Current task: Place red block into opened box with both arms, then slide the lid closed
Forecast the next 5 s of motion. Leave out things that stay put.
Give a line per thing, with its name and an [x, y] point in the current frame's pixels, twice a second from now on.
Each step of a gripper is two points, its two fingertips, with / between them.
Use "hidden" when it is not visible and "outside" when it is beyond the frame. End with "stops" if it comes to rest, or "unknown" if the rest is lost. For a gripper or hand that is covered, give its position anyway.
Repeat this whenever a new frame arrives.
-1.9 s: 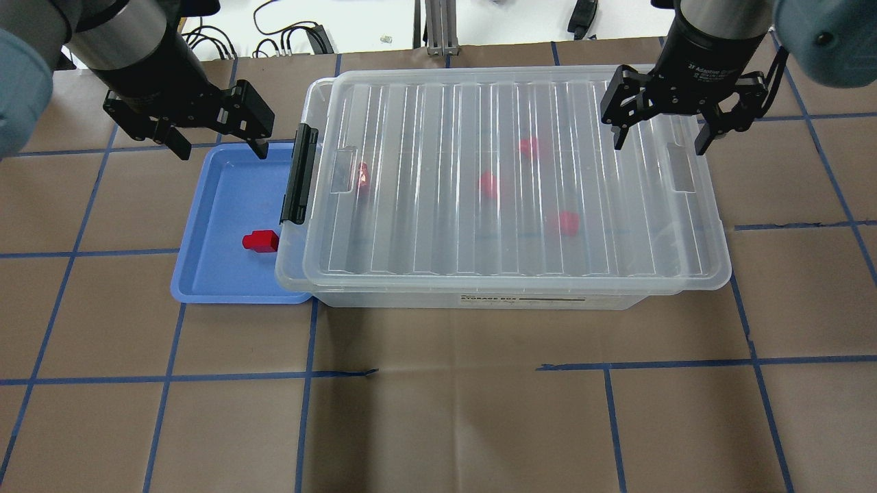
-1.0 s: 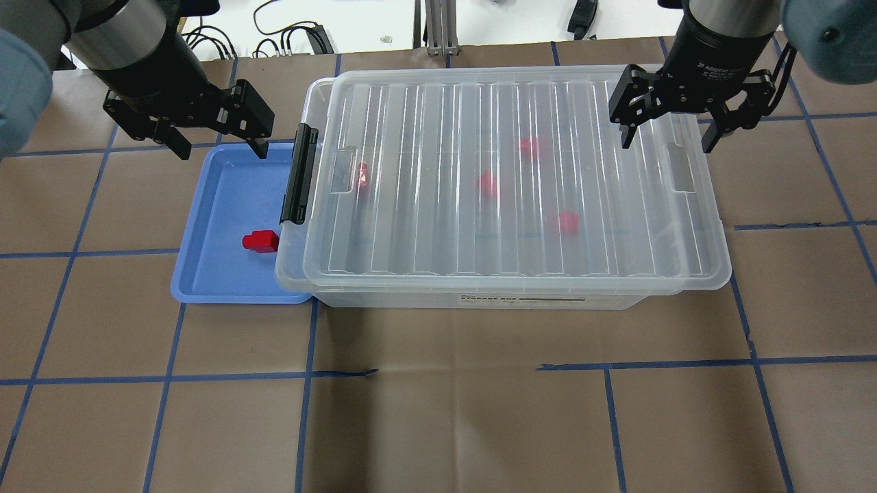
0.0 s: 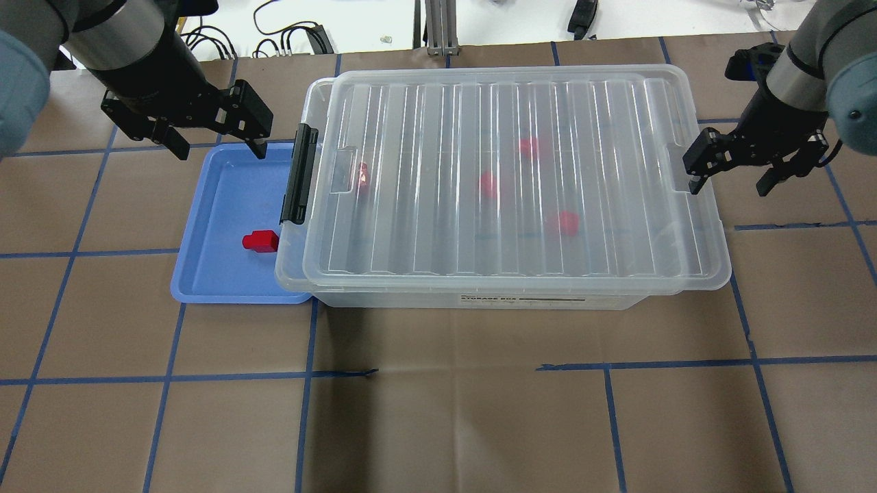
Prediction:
clear plastic lid: [513, 177] [513, 177] [518, 177] [537, 177] [583, 177] [641, 177] [665, 178] stops
robot's left gripper: [191, 154]/[262, 152] [189, 154]/[260, 152] [189, 150]/[258, 156] [194, 138]/[251, 166] [186, 128]/[211, 179] [191, 147]/[185, 207] [190, 157]/[176, 214] [199, 178]/[186, 224] [223, 183]/[212, 224] [252, 200]/[244, 239] [265, 225]/[258, 262]
robot's right gripper: [695, 189]/[758, 191] [696, 199]/[757, 201] [704, 202]/[766, 204] [725, 204]/[786, 202] [775, 206]/[837, 198] [831, 210]/outside [872, 210]/outside [870, 166]/outside [775, 128]/[856, 126] [661, 124]/[741, 128] [629, 132]/[707, 138]

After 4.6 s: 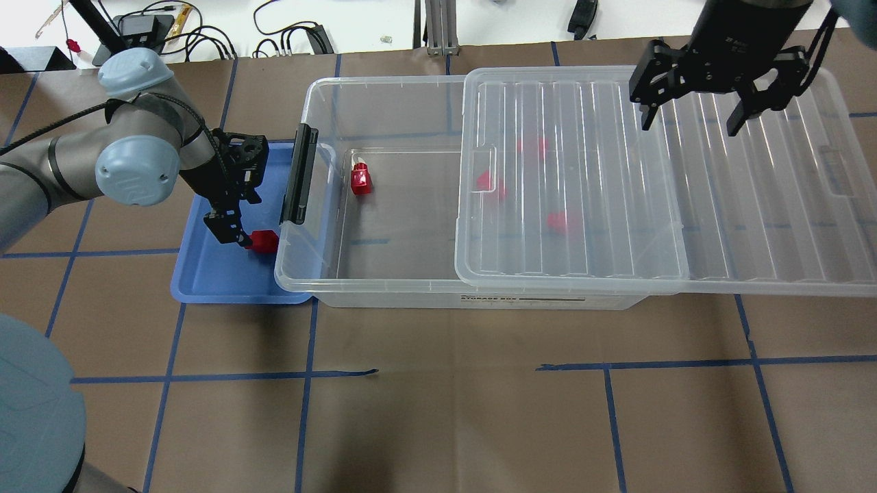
red block: [260, 241] [258, 235] [256, 230] [260, 218] [276, 190] [293, 161] [322, 182] [352, 207] [378, 228] [383, 235] [384, 236]
robot's left gripper: [255, 205]/[247, 243] [266, 227]/[258, 263] [266, 234]/[262, 254] [256, 211]/[253, 226] [246, 169]/[243, 185] [294, 152]/[292, 169] [350, 175]/[350, 192] [370, 205]/[372, 220] [382, 223]/[384, 237] [385, 210]/[388, 241] [365, 169]/[374, 209]
robot's right gripper: [649, 126]/[728, 131] [628, 132]/[705, 139] [626, 134]/[703, 141] [625, 135]/[702, 142] [625, 135]/[701, 143] [624, 136]/[701, 143] [625, 137]/[701, 144] [624, 137]/[701, 144] [625, 137]/[701, 144] [630, 136]/[706, 142] [720, 127]/[797, 128]

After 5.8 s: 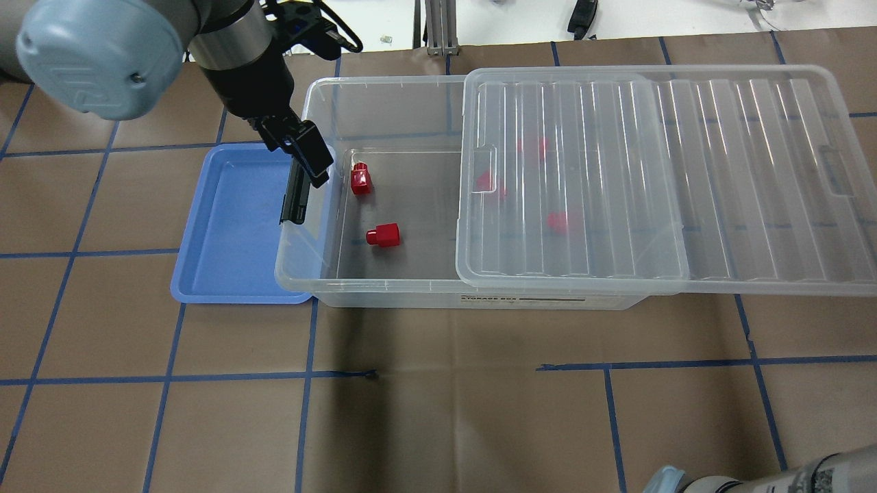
clear plastic lid: [667, 178] [662, 177] [657, 176] [646, 176] [616, 178] [584, 176] [564, 175] [543, 174] [533, 174] stops
robot's left gripper: [279, 150]/[321, 181] [231, 148]/[299, 155] [199, 137]/[271, 133] [177, 123]/[251, 116] stops
robot's right gripper: outside outside outside [861, 210]/outside [829, 213]/outside [794, 209]/[856, 207] [761, 202]/[822, 199] [735, 198]/[794, 194] [718, 199]/[775, 197] [677, 193]/[735, 193] [636, 181]/[699, 181]

